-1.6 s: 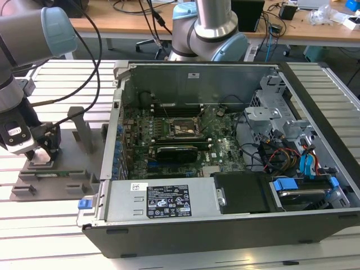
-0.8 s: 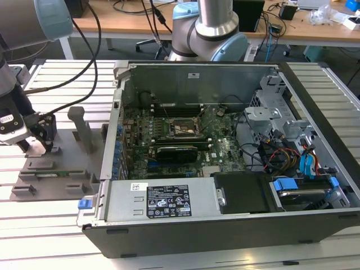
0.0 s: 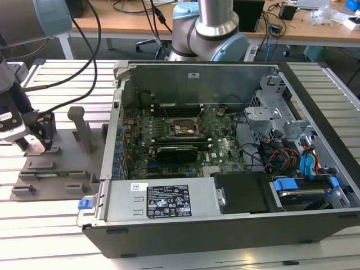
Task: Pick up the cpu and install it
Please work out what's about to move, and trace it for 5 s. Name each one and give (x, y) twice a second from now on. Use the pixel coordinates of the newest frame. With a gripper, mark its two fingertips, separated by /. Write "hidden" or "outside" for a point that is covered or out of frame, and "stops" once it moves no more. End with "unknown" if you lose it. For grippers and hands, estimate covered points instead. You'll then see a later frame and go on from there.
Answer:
silver square CPU chip: (34, 148) (33, 147) (32, 145) (31, 144) (30, 142) (28, 140) (26, 137) (25, 135) (23, 132) (22, 130) (20, 127)
gripper: (49, 148)/(29, 149) (48, 147)/(28, 148) (48, 146)/(28, 147) (46, 145)/(26, 146) (45, 143)/(25, 143) (43, 139)/(22, 140) (42, 137)/(21, 138) (40, 135)/(19, 136) (39, 132)/(17, 133) (38, 130)/(16, 131) (36, 128)/(14, 129)

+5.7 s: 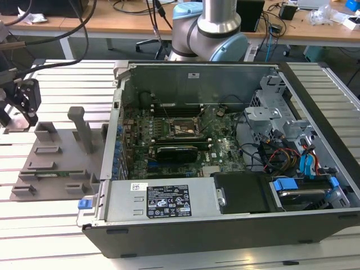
silver square CPU chip: (17, 124) (13, 116) (8, 108) (5, 105) (3, 102) (3, 102) (3, 102) (5, 102) (7, 102) (8, 100) (5, 95)
gripper: (34, 124)/(11, 125) (28, 115)/(5, 116) (24, 109)/outside (22, 106)/outside (21, 104)/outside (21, 104)/outside (21, 104)/outside (23, 104)/outside (26, 104)/(1, 105) (26, 102)/(1, 103) (23, 98)/outside

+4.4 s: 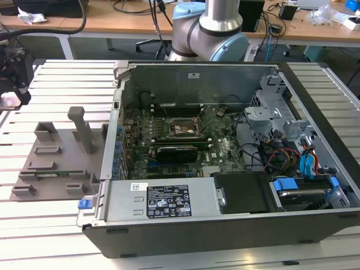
silver square CPU chip: (9, 101) (5, 96) (4, 94) (4, 94) (7, 94) (12, 94) (19, 94) (25, 94) (32, 94) (38, 94) (43, 94)
gripper: (26, 103)/(1, 104) (23, 98)/outside (23, 97)/outside (22, 97)/outside (25, 97)/outside (31, 97)/(5, 98) (38, 97)/(12, 98) (45, 97)/(20, 98) (50, 97)/(25, 98) (56, 97)/(31, 98) (61, 97)/(36, 98)

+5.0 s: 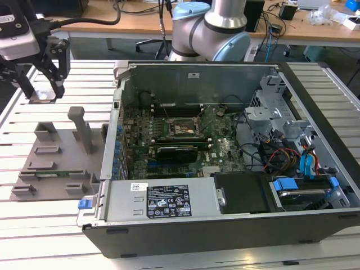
silver square CPU chip: (43, 94) (49, 94) (55, 94) (60, 94) (64, 94) (69, 94) (76, 94) (82, 94) (86, 94) (91, 94) (95, 93)
gripper: (61, 97)/(36, 98) (67, 97)/(42, 98) (72, 97)/(47, 98) (76, 97)/(52, 98) (81, 97)/(56, 98) (86, 97)/(61, 97) (93, 97)/(69, 97) (98, 97)/(74, 97) (103, 97)/(79, 97) (107, 97)/(83, 97) (111, 97)/(87, 97)

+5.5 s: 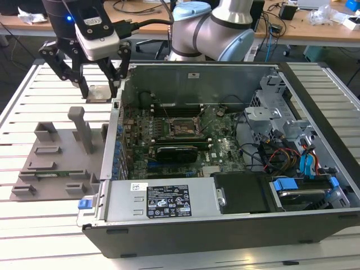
silver square CPU chip: (99, 93) (104, 93) (108, 93) (113, 93) (119, 93) (127, 93) (134, 93) (140, 93) (145, 93) (150, 93) (154, 92)
gripper: (115, 97)/(91, 97) (119, 97)/(95, 97) (123, 97)/(99, 97) (128, 97)/(104, 97) (134, 97)/(110, 97) (141, 96)/(118, 97) (147, 96)/(124, 97) (153, 96)/(130, 96) (158, 95)/(135, 96) (162, 95)/(139, 96) (167, 95)/(144, 96)

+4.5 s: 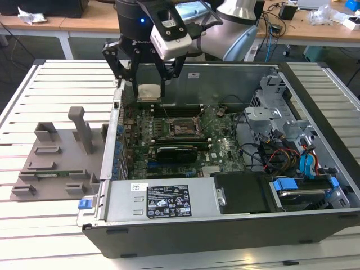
silver square CPU chip: (150, 93) (154, 92) (158, 92) (161, 92) (165, 92) (170, 91) (175, 91) (180, 92) (183, 92) (186, 93) (189, 93)
gripper: (162, 95)/(139, 96) (167, 95)/(144, 96) (169, 95)/(147, 96) (173, 95)/(150, 96) (176, 94)/(154, 95) (182, 94)/(160, 95) (187, 94)/(166, 95) (191, 94)/(170, 95) (194, 95)/(173, 95) (196, 95)/(176, 96) (198, 96)/(178, 96)

